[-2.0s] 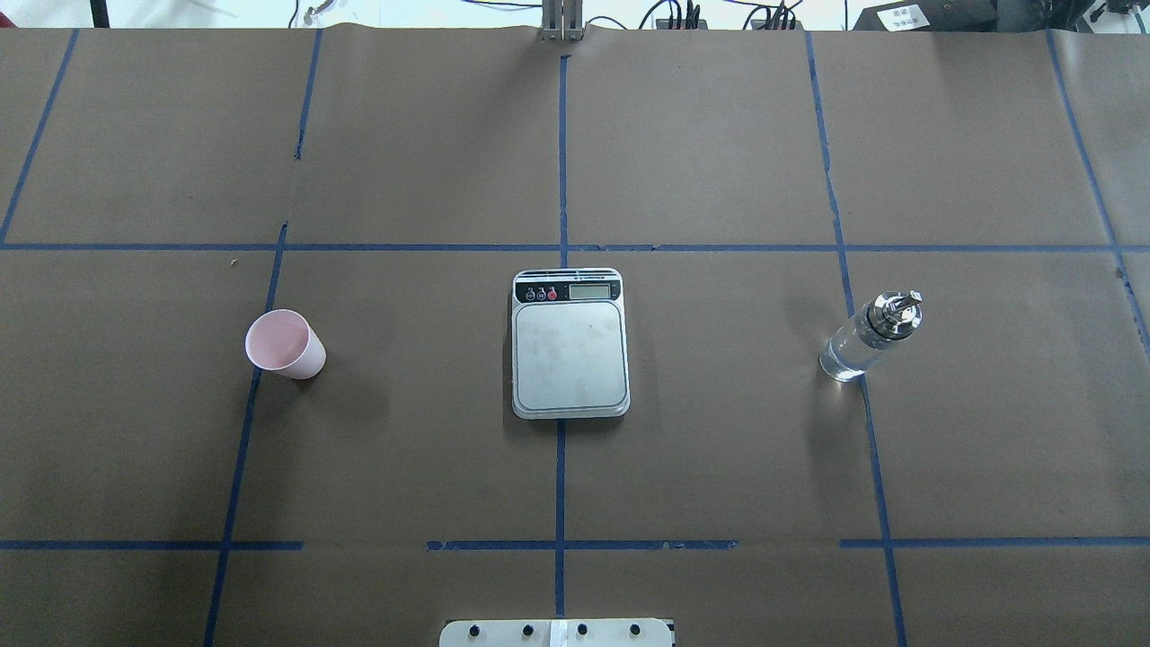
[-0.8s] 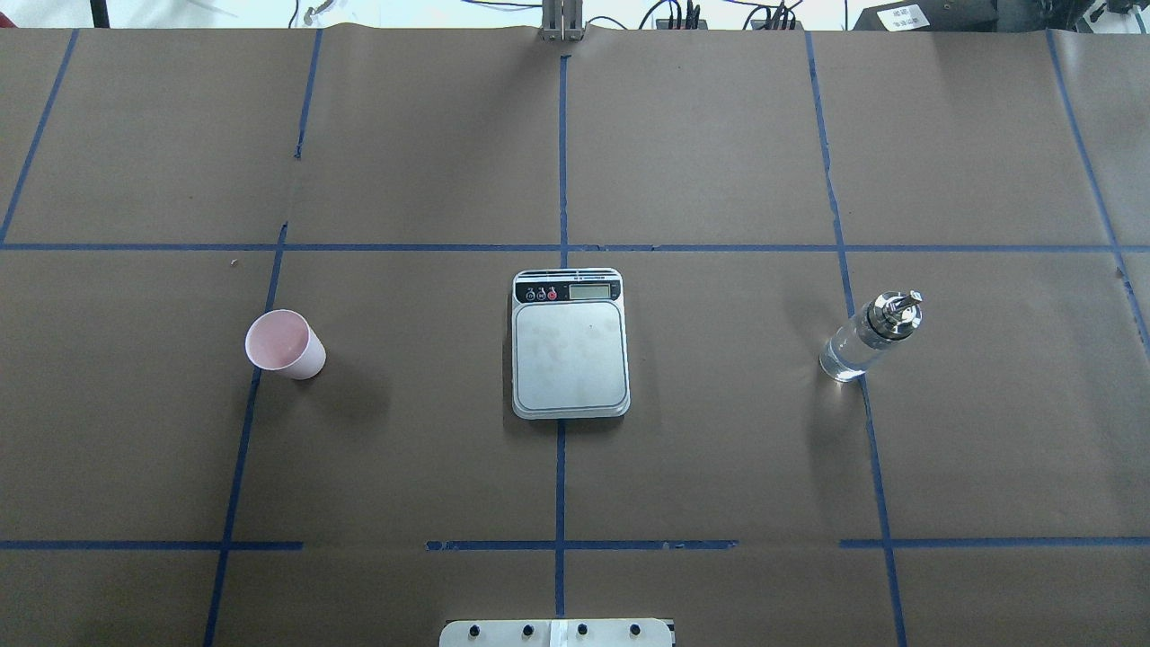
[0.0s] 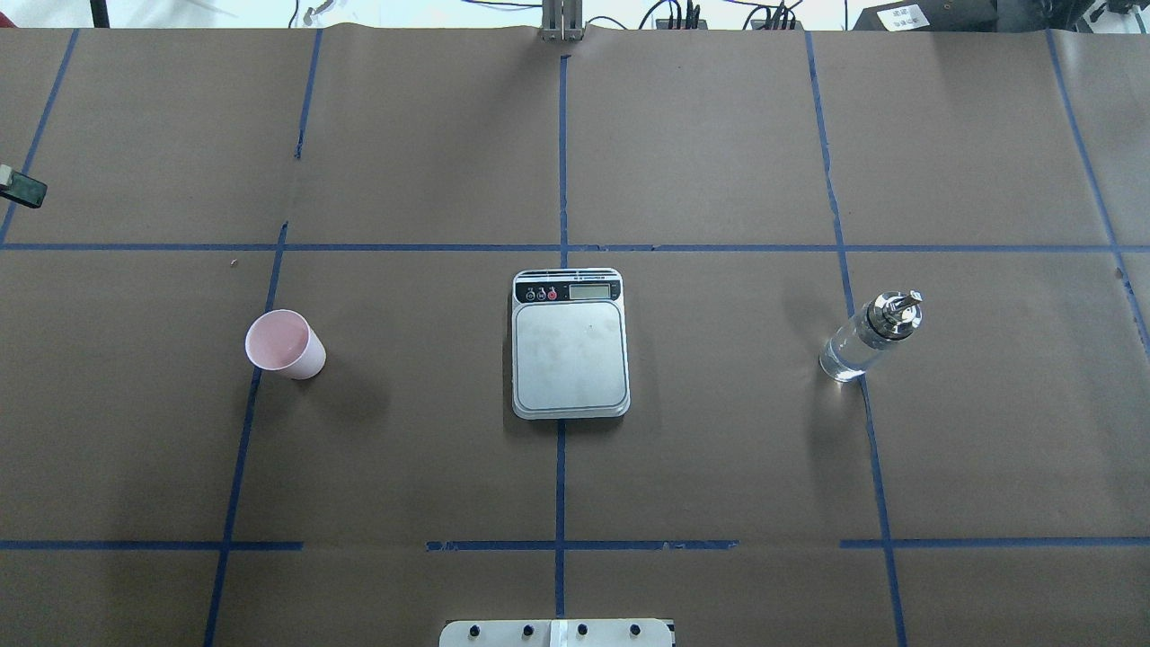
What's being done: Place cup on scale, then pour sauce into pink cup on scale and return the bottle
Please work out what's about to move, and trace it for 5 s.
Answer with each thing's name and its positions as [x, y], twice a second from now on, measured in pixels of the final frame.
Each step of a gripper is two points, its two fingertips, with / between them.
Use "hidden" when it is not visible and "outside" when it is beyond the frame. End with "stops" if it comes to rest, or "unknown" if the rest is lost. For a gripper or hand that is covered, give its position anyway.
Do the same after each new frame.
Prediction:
pink cup: [286, 343] [286, 343] [286, 343] [286, 343] [286, 343] [286, 343] [286, 343] [295, 342] [354, 312] [454, 305] [535, 326]
robot's left gripper: outside/[40, 198] [47, 203]/[112, 192] [155, 282]/[231, 266] [206, 331]/[278, 314] [206, 345]/[277, 328] [213, 357]/[282, 342] [229, 358]/[278, 348] [268, 352]/[271, 352] [305, 326]/[307, 325] [428, 308]/[431, 306] [514, 347]/[516, 345]

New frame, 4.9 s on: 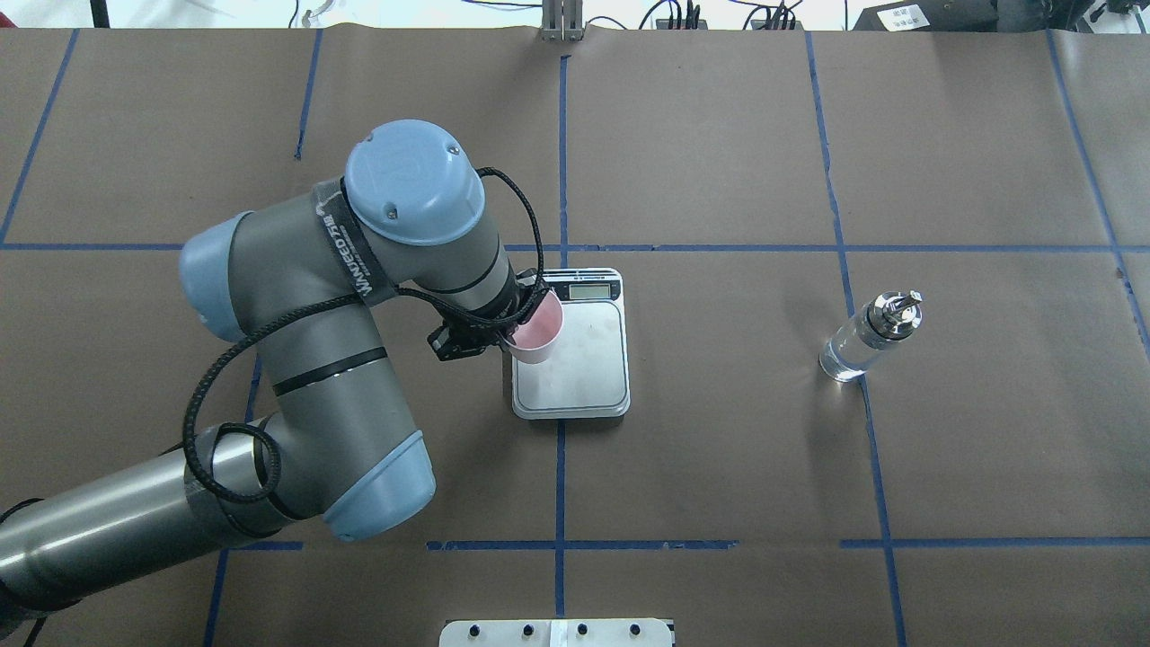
pink cup: [532, 325] [546, 329] [560, 332] stops
robot's left gripper: [502, 340]/[504, 339] [537, 350]/[539, 349] [544, 348]/[546, 346] [534, 353]/[561, 336] [497, 350]/[567, 311] [430, 304]/[509, 266] [304, 256]/[391, 226] [190, 221]/[285, 204] [80, 217]/[178, 224] outside/[70, 260] outside/[38, 276]
robot's right gripper: outside outside outside outside outside outside [1008, 314]/[1098, 331] [896, 397]/[980, 408] [869, 401]/[943, 406] [850, 395]/[921, 391] [849, 392]/[917, 380]

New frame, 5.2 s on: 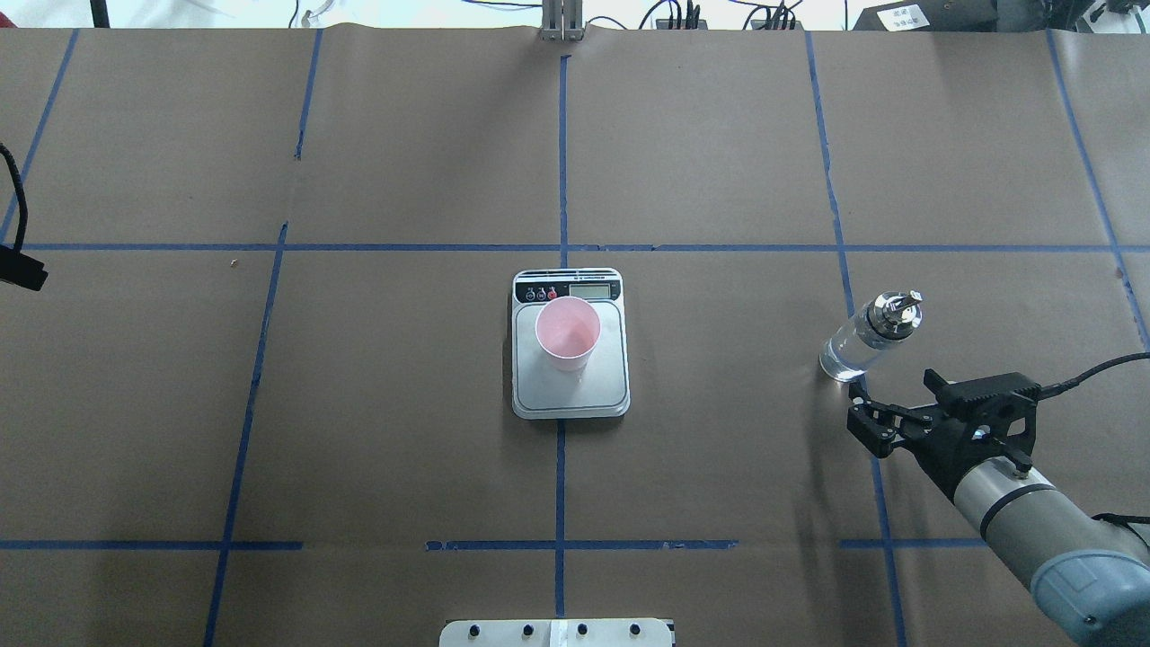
clear bottle with metal spout: [870, 338] [870, 338] [870, 338] [870, 338] [870, 336] [870, 326] [873, 302] [877, 277] [842, 249] [808, 222] [767, 224]
robot's left gripper: outside/[34, 280] outside/[29, 280] outside/[25, 275] outside/[25, 270] outside/[25, 267] outside/[24, 264] outside/[24, 263] outside/[19, 262] outside outside outside
robot's right gripper: [853, 386]/[922, 374] [843, 372]/[913, 359] [840, 359]/[909, 346] [843, 350]/[912, 338] [817, 339]/[884, 327] [819, 330]/[883, 319] [833, 307]/[880, 297] [835, 275]/[885, 260] [801, 246]/[853, 226] [776, 219]/[827, 191] [748, 218]/[797, 185]

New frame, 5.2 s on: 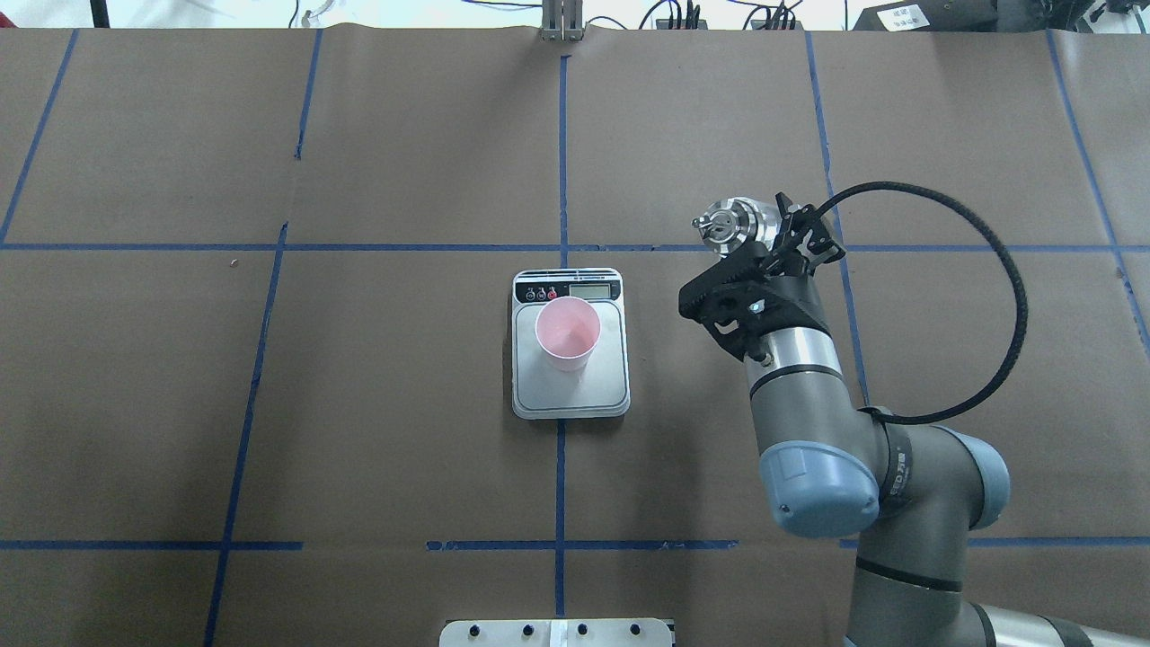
clear bottle with metal spout: [749, 235] [728, 259] [708, 267] [711, 250] [717, 237] [721, 231] [721, 228] [722, 225] [717, 234] [709, 242] [700, 249]
robot's right gripper: [732, 233]/[778, 201] [708, 266]/[747, 236] [689, 265]/[721, 236] [697, 246]/[717, 215] [709, 231]/[715, 201] [714, 227]/[713, 198] [716, 223]/[713, 195] [716, 220]/[712, 193] [709, 228]/[709, 201] [705, 236]/[713, 208] [689, 244]/[705, 214]

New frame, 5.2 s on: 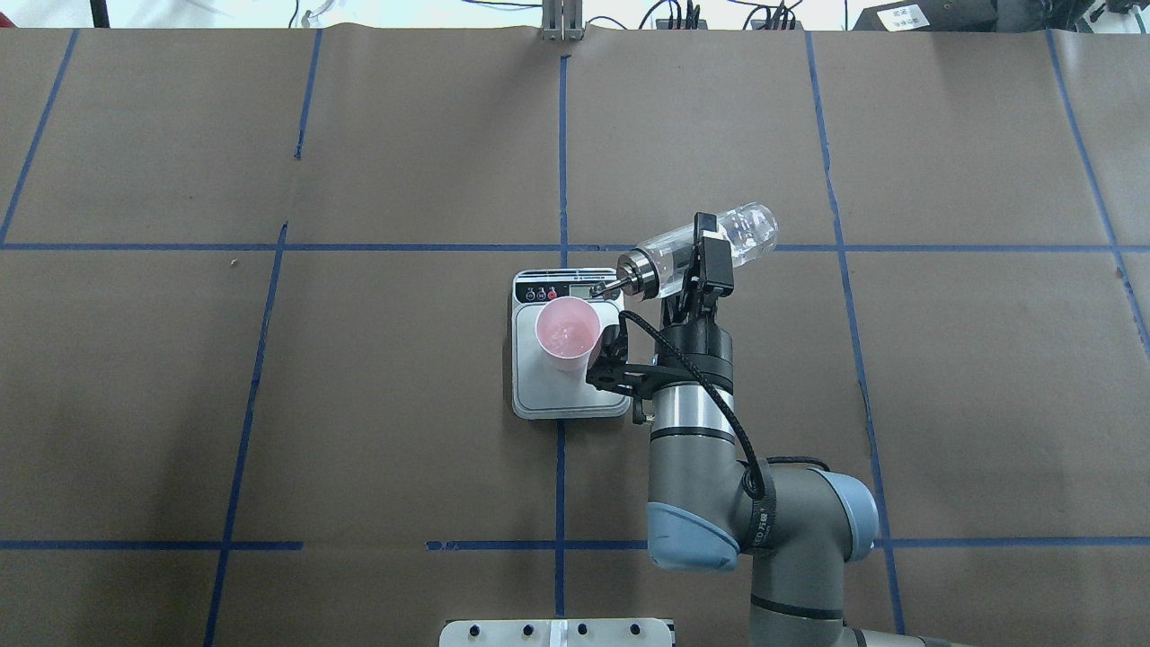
clear bottle with metal spout: [697, 252] [678, 255] [688, 267] [727, 238] [788, 227] [851, 236] [886, 253] [888, 278] [888, 293] [880, 309] [880, 312]
robot's right gripper: [682, 247]/[702, 216] [658, 251]/[692, 219] [660, 263]/[711, 237] [680, 243]/[737, 231] [765, 215]/[818, 219] [822, 226]/[872, 236] [862, 235]/[913, 246] [855, 263]/[904, 274] [858, 277]/[907, 288] [849, 294]/[898, 304] [850, 297]/[899, 306]

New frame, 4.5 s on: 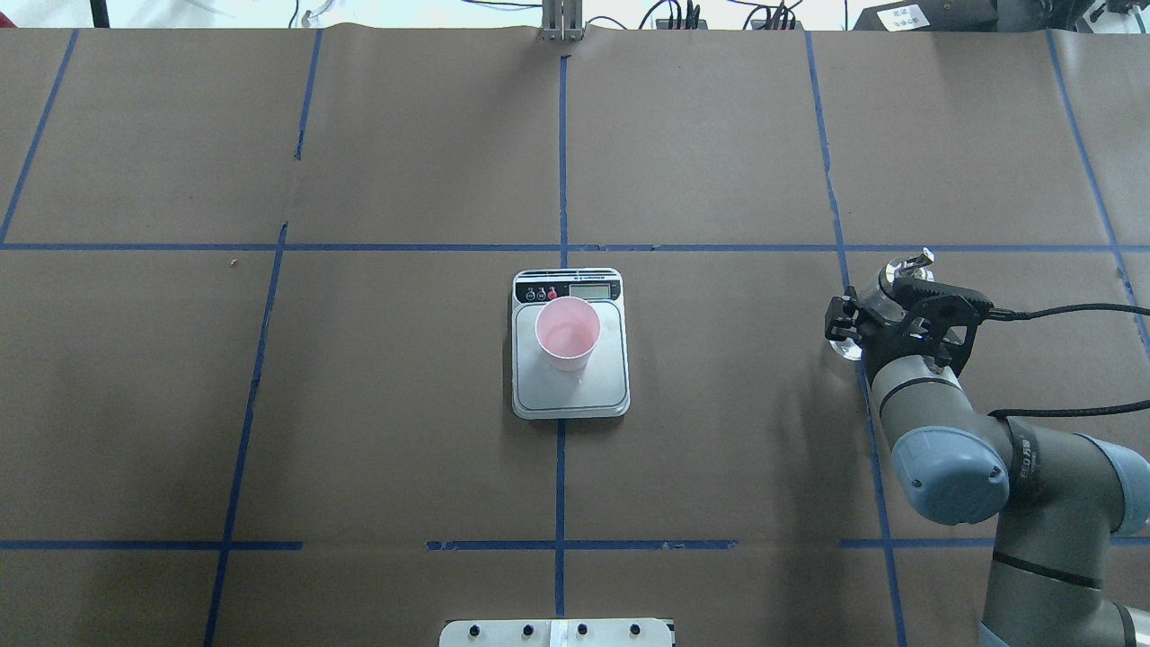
robot's right gripper: [849, 293]/[898, 303] [850, 297]/[899, 306] [852, 298]/[901, 308] [853, 298]/[902, 308] [843, 299]/[912, 312] [837, 313]/[907, 326] [844, 335]/[913, 349] [848, 340]/[919, 354] [844, 352]/[918, 366] [839, 399]/[917, 413] [838, 454]/[925, 469]

